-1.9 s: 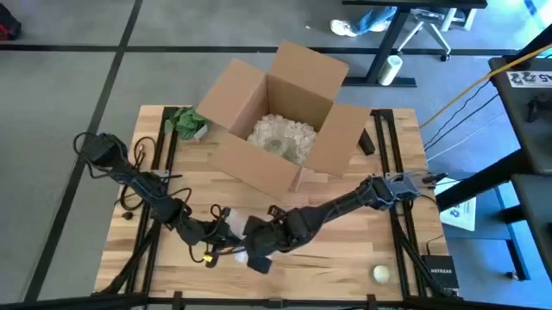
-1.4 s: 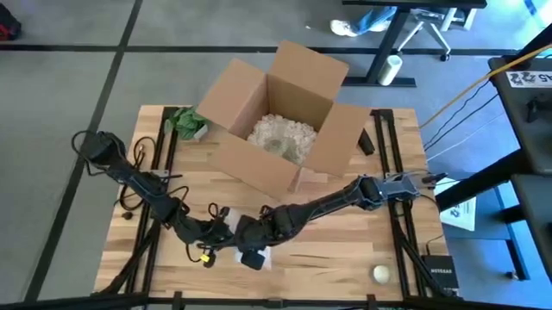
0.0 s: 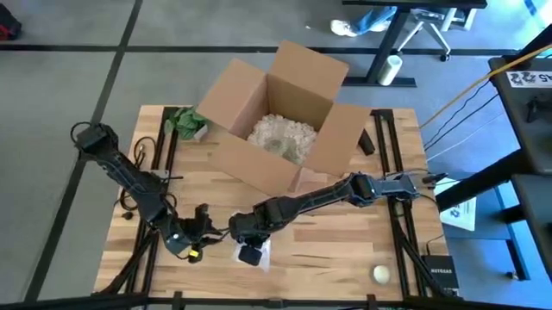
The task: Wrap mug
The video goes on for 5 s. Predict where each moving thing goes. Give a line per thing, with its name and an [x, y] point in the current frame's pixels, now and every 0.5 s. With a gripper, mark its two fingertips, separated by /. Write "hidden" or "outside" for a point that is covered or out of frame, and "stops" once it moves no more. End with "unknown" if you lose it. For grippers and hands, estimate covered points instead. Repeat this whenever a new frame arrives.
bubble-wrapped mug: [251, 241] [255, 241] [256, 241] [260, 242] [263, 244] [264, 244] stops
left gripper: [223, 234]/[222, 241] [229, 243]/[227, 250] [241, 241]/[240, 248] [255, 236]/[254, 243] [252, 242]/[248, 251] [237, 234]/[234, 242] [231, 232]/[229, 238] [241, 236]/[238, 243] [250, 240]/[247, 248] stops
right gripper: [249, 243]/[251, 236] [255, 243]/[257, 237] [254, 243]/[256, 237] [259, 243]/[260, 237] [260, 241]/[262, 235] [260, 243]/[261, 237] [260, 244]/[261, 238] [261, 245]/[262, 237] [262, 246]/[263, 237] [263, 248]/[263, 235] [263, 251]/[263, 233]

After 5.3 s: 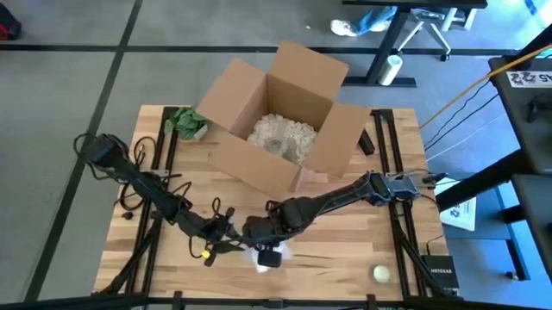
bubble-wrapped mug: [267, 246] [265, 246] [264, 246] [264, 246] [254, 251] [240, 253] [226, 256] [224, 241] [231, 214] [229, 190] [231, 160]
left gripper: [249, 243]/[245, 251] [239, 234]/[234, 244] [219, 228]/[214, 239] [209, 229]/[205, 239] [205, 231]/[201, 240] [202, 222]/[198, 231] [200, 213]/[196, 222] [198, 205]/[195, 214] [197, 197]/[196, 205] [200, 196]/[200, 204] [206, 189]/[205, 197]
right gripper: [263, 252]/[265, 232] [260, 251]/[263, 233] [260, 247]/[262, 238] [260, 245]/[260, 240] [250, 248]/[251, 243] [242, 247]/[242, 241] [234, 245]/[234, 240] [235, 228]/[235, 223] [243, 201]/[244, 195] [241, 181]/[242, 176] [243, 155]/[244, 149]

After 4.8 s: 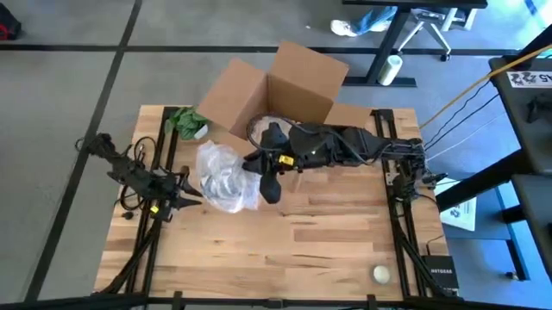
bubble-wrapped mug: [228, 177] [236, 136] [271, 114] [276, 119] [263, 128] [261, 132] stops
left gripper: [203, 195]/[202, 203] [210, 180]/[209, 188] [208, 164]/[212, 171] [209, 158]/[210, 165] stops
right gripper: [240, 169]/[241, 164] [248, 133]/[249, 128] [274, 108]/[276, 102] [277, 108]/[279, 103] [266, 121]/[267, 116] [262, 127]/[265, 119] [260, 127]/[266, 114] [261, 117]/[267, 104] [270, 104]/[276, 91] [273, 100]/[279, 89] [275, 96]/[281, 87]

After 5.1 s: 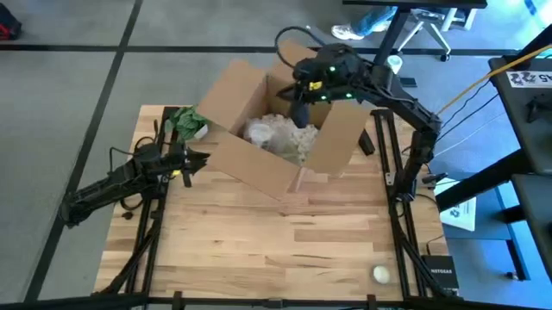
right gripper: [276, 96]/[281, 87] [299, 120]/[304, 115] [331, 149]/[333, 146] [340, 173]/[341, 171] [342, 174]/[343, 171] [346, 171]/[347, 168] [347, 165]/[349, 162] stops

